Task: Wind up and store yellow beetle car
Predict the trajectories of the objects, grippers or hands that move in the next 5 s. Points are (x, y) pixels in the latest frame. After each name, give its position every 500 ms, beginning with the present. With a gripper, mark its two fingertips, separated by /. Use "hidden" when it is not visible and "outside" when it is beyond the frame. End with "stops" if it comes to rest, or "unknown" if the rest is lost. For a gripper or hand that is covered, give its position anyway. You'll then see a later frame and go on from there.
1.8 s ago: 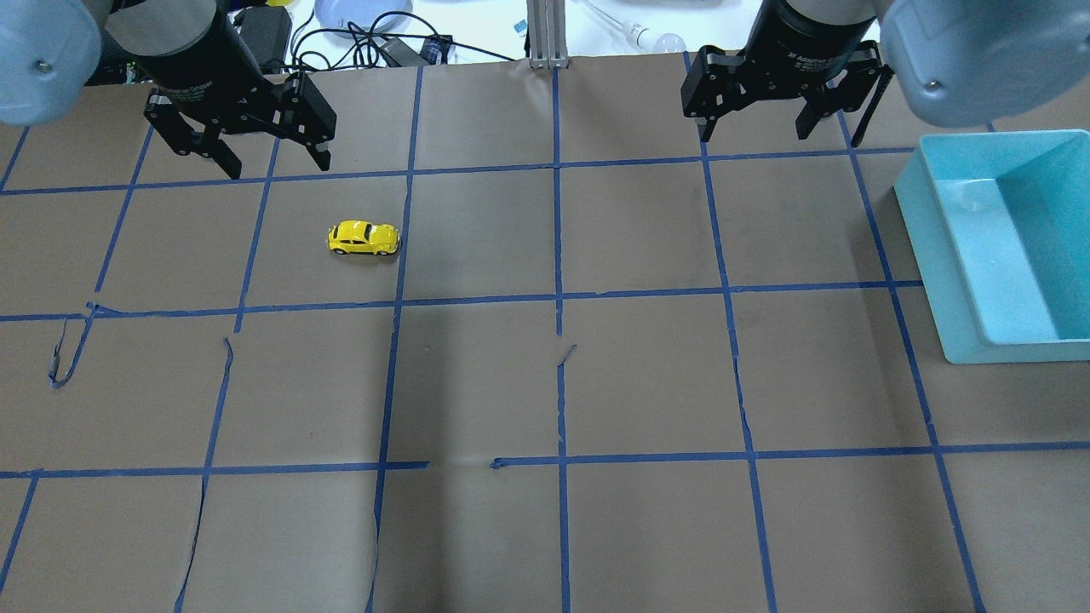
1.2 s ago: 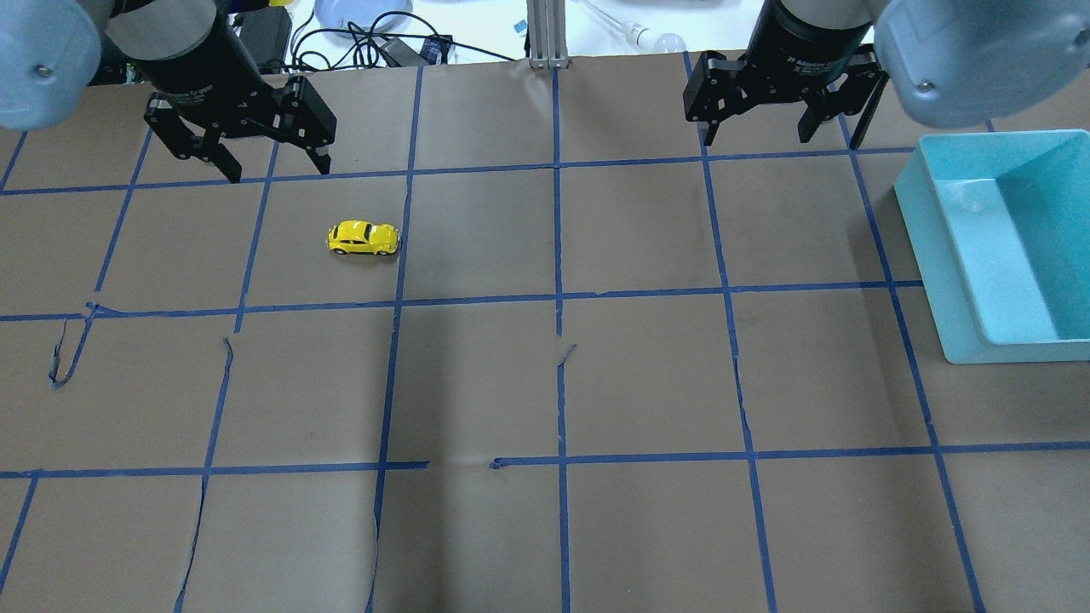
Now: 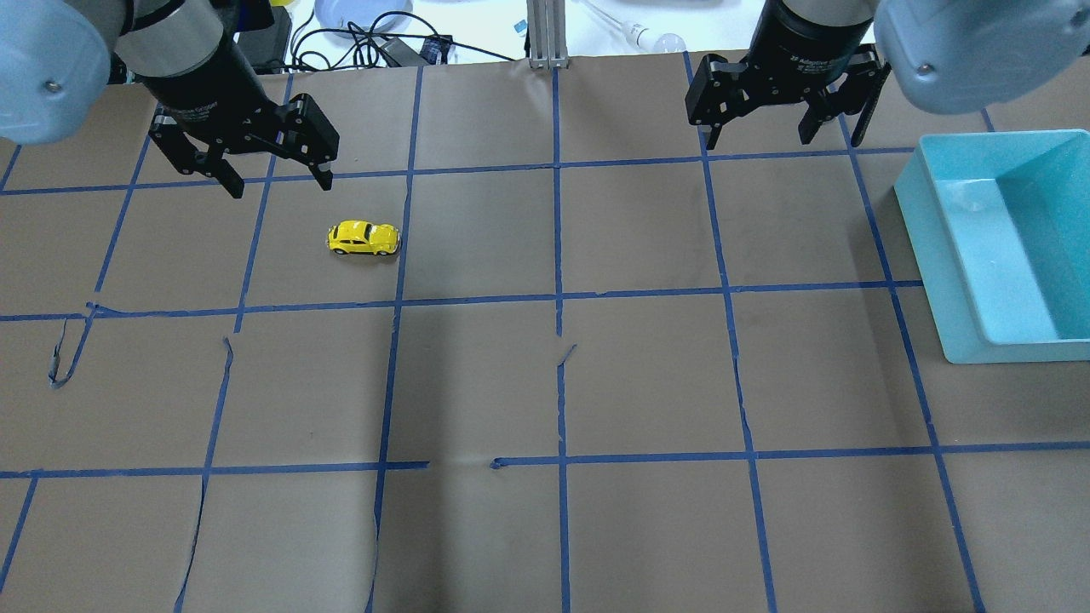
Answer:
robot's left gripper: (246, 193)/(326, 184) (247, 198)/(327, 189) (244, 198)/(323, 188) (249, 200)/(324, 170) (288, 213)/(337, 164) (332, 240)/(357, 188) (350, 264)/(369, 216) (360, 270)/(378, 224) (362, 265)/(378, 221) (352, 254)/(365, 211) (359, 250)/(367, 225)
robot's right gripper: (712, 142)/(800, 137) (714, 163)/(803, 158) (715, 170)/(803, 164) (713, 173)/(801, 168) stops

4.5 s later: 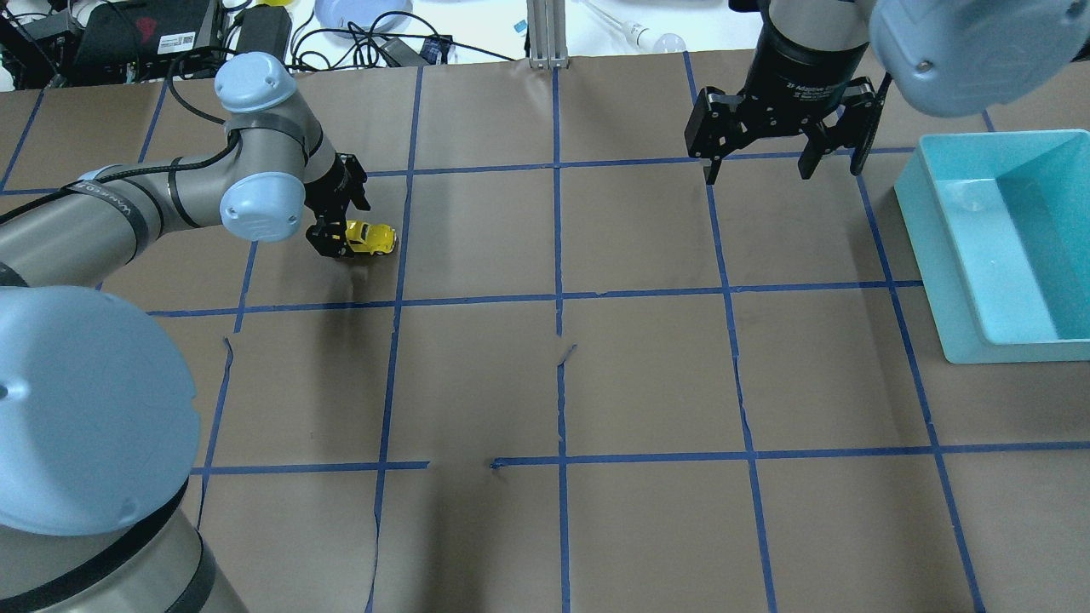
yellow beetle toy car: (361, 238) (364, 238) (381, 224) (403, 233) (402, 237) (387, 242) (362, 247) (334, 251) (308, 256) (293, 258) (285, 260)
robot's left gripper: (351, 254)/(365, 211) (360, 249)/(367, 226) (379, 235)/(384, 212) (402, 244)/(405, 221) (402, 249)/(405, 226) (388, 253)/(392, 230) (361, 257)/(366, 234) (331, 261)/(337, 239) (303, 265)/(310, 243) (285, 271)/(292, 249) (276, 270)/(283, 247)

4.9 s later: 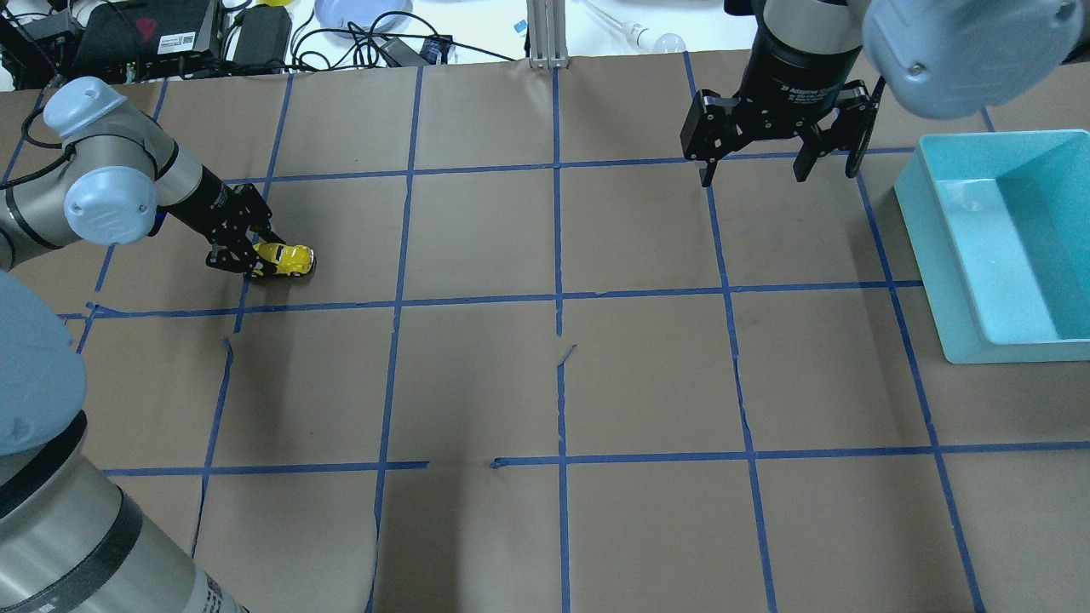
yellow beetle toy car: (279, 261) (337, 253) (429, 248) (477, 247) stops
robot's left gripper: (276, 272)/(283, 249) (284, 255)/(294, 218) (275, 237)/(289, 193) (263, 229)/(285, 184) (189, 208)/(248, 165) (124, 181)/(209, 151) (122, 192)/(212, 173) (134, 200)/(225, 189) (170, 208)/(260, 198) (187, 209)/(275, 200) (177, 215)/(265, 207)
robot's right gripper: (708, 179)/(795, 175) (708, 180)/(795, 175) (708, 180)/(795, 175) (708, 180)/(795, 175) (709, 179)/(796, 174) (710, 167)/(798, 162) (711, 151)/(800, 146) (709, 143)/(795, 129) (698, 153)/(773, 126) (657, 161)/(699, 114) (570, 211)/(577, 155)

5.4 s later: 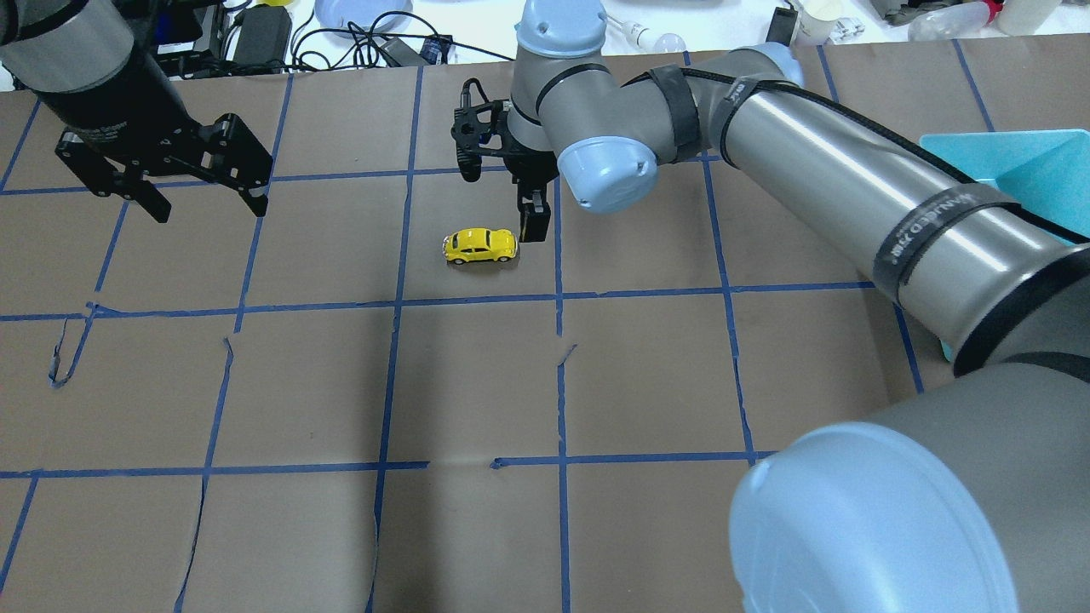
yellow beetle toy car: (480, 247) (480, 247) (480, 247) (481, 248) (486, 238) (545, 201) (664, 162) (820, 140) (954, 184) (1016, 235) (1011, 267)
robot's left gripper: (172, 217)/(261, 209) (171, 217)/(260, 210) (171, 216)/(259, 210) (171, 215)/(259, 210) (171, 215)/(259, 210) (171, 215)/(259, 210) (179, 215)/(266, 210) (195, 217)/(281, 213) (210, 217)/(295, 214) (213, 221)/(298, 219) (217, 232)/(301, 230)
robot's right gripper: (526, 238)/(520, 184) (490, 249)/(483, 200) (484, 266)/(477, 219) (487, 265)/(480, 224) (491, 249)/(485, 226) (538, 210)/(533, 185) (669, 171)/(664, 144) (835, 147)/(829, 119) (996, 172)/(983, 144) (1044, 256)/(1029, 230) (1046, 271)/(1026, 232)

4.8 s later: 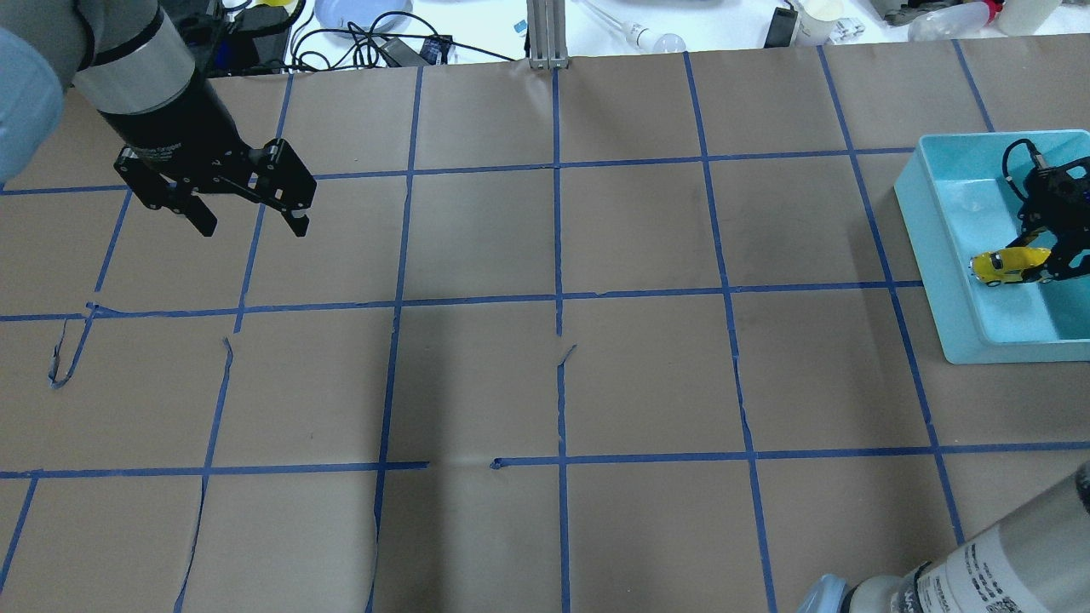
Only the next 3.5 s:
robot's right gripper: (1035, 272)/(1020, 244) (1063, 252)/(1054, 195) (990, 188)/(1021, 128) (888, 181)/(944, 129) (805, 177)/(885, 146) (778, 168)/(868, 155) (753, 171)/(845, 164) (754, 171)/(846, 163)

